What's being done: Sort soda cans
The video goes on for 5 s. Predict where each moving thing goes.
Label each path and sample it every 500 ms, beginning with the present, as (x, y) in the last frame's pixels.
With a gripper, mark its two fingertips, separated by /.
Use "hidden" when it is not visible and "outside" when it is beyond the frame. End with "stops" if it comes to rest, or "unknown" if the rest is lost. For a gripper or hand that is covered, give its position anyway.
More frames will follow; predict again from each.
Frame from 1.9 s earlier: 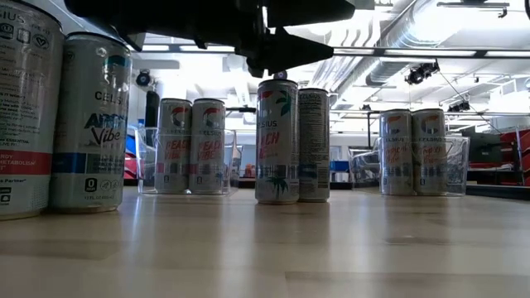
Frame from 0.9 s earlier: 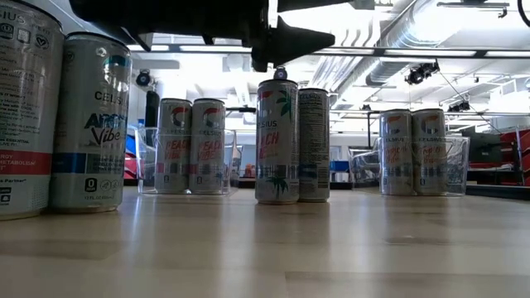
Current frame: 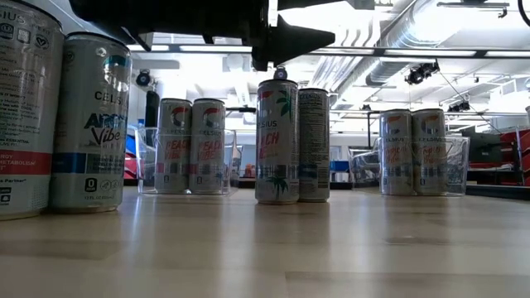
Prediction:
Peach Vibe can with palm trees: (277, 142) (277, 142) (277, 142) (277, 142) (277, 142) (277, 142) (277, 142) (275, 143) (274, 141) (274, 141) (274, 109)
robot's left gripper: (337, 38)/outside (339, 36)/outside (339, 36)/outside (340, 35)/outside (339, 30)/outside outside (264, 75)/(276, 73) (268, 93)/(290, 89) (257, 69)/(279, 58) (272, 104)/(296, 95) (280, 106)/(296, 95)
robot's right gripper: outside outside outside outside outside outside outside outside/(438, 1) outside/(435, 9) stops

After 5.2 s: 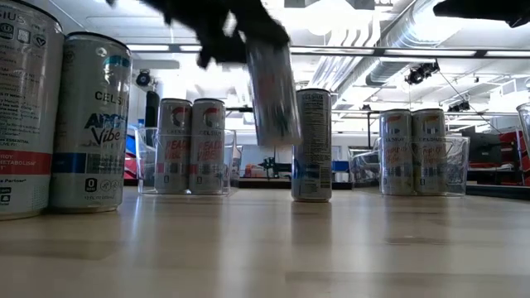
Peach Vibe can with palm trees: (273, 88) (196, 49) hidden hidden hidden hidden (183, 147) stops
red-banded Peach Vibe can: (173, 147) (173, 147) (172, 147) (172, 147) (170, 146) (166, 145) (162, 144) (160, 145) stops
robot's left gripper: (273, 61)/(289, 44) (193, 30)/(208, 24) (184, 108)/(199, 105) (194, 126)/(211, 122) (189, 120)/(207, 116) (180, 125)/(198, 122) (178, 129)/(197, 126) (178, 124)/(195, 118) (169, 121)/(186, 116) (172, 116)/(186, 109) (166, 121)/(182, 113)

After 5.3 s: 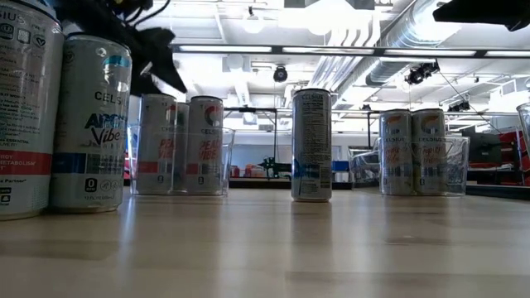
blue-banded Arctic Vibe can: (311, 145) (311, 145) (311, 145) (311, 145) (320, 125) (334, 91) (348, 58) (342, 46) (321, 33) (324, 50) (327, 65)
robot's left gripper: (170, 104)/(185, 93) (180, 64)/(191, 48) (209, 43)/(219, 21) (255, 47)/(269, 28) (257, 54)/(272, 36) (259, 54)/(272, 34) (284, 49)/(282, 25) (333, 49)/(322, 14) (344, 47)/(330, 12) (341, 62)/(331, 37) (334, 84)/(339, 72)
robot's right gripper: outside/(435, 14) outside/(385, 22) (313, 23)/(325, 46) (294, 71)/(310, 84) (291, 95)/(309, 105) (296, 85)/(307, 96) outside outside outside outside outside/(322, 14)

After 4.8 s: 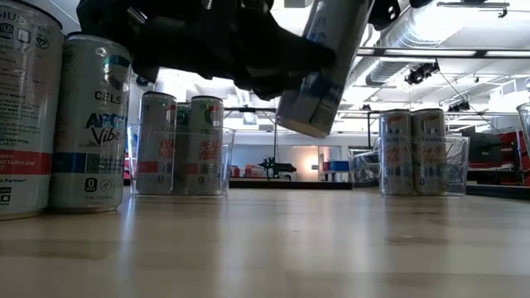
blue-banded Arctic Vibe can: (326, 60) (327, 72) (318, 80) (309, 88) (307, 84) hidden hidden hidden hidden hidden hidden
robot's left gripper: (335, 82)/(338, 67) (332, 90)/(337, 81) (324, 102)/(332, 98) (305, 102)/(319, 108) (303, 91)/(317, 99) (302, 92)/(320, 100) (302, 31)/(324, 25) (300, 42)/(319, 38) stops
robot's right gripper: outside/(322, 12) (345, 15)/(332, 30) (342, 21)/(331, 37) (333, 7)/(334, 26) (322, 33)/(326, 52) (320, 35)/(325, 51) outside outside outside outside outside

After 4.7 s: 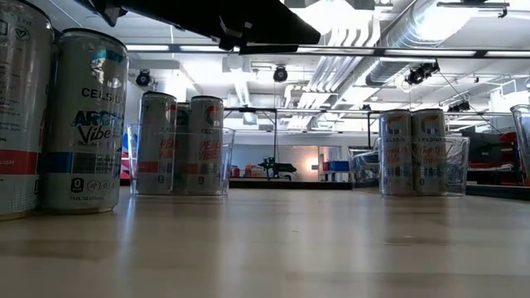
blue-banded Arctic Vibe can: (84, 122) (84, 122) (84, 122) (84, 122) (84, 122) (84, 122) (93, 125) (117, 119) (142, 113) (240, 116) (301, 119)
clear plastic bin: (527, 154) (520, 161) stops
robot's left gripper: (300, 47)/(321, 40) (300, 46)/(322, 38) (300, 46)/(322, 38) (302, 45)/(323, 35) (317, 14)/outside (188, 17)/outside (129, 73)/(96, 62) (130, 81)/(96, 64) (163, 68)/(140, 49) (269, 43)/(252, 21) (320, 61)/(304, 47)
robot's right gripper: outside outside outside outside outside/(521, 2) outside outside outside outside outside outside

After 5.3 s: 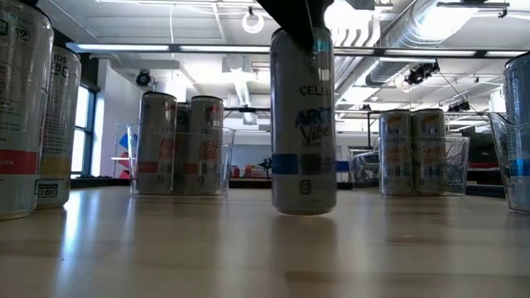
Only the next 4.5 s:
blue-banded Arctic Vibe can: (303, 120) (300, 122) (296, 125) (296, 125) (296, 125) (320, 61) hidden hidden hidden hidden
robot's left gripper: (324, 61)/(308, 48) (338, 50)/(323, 33) outside (207, 35)/(218, 25) (199, 65)/(210, 58) (201, 64)/(211, 58) (201, 62)/(212, 56) (201, 62)/(213, 56) (203, 60)/(215, 53) (204, 60)/(217, 54)
robot's right gripper: outside outside outside/(357, 22) outside/(273, 35) (276, 62)/(268, 78) (292, 33)/(288, 53) outside outside outside outside

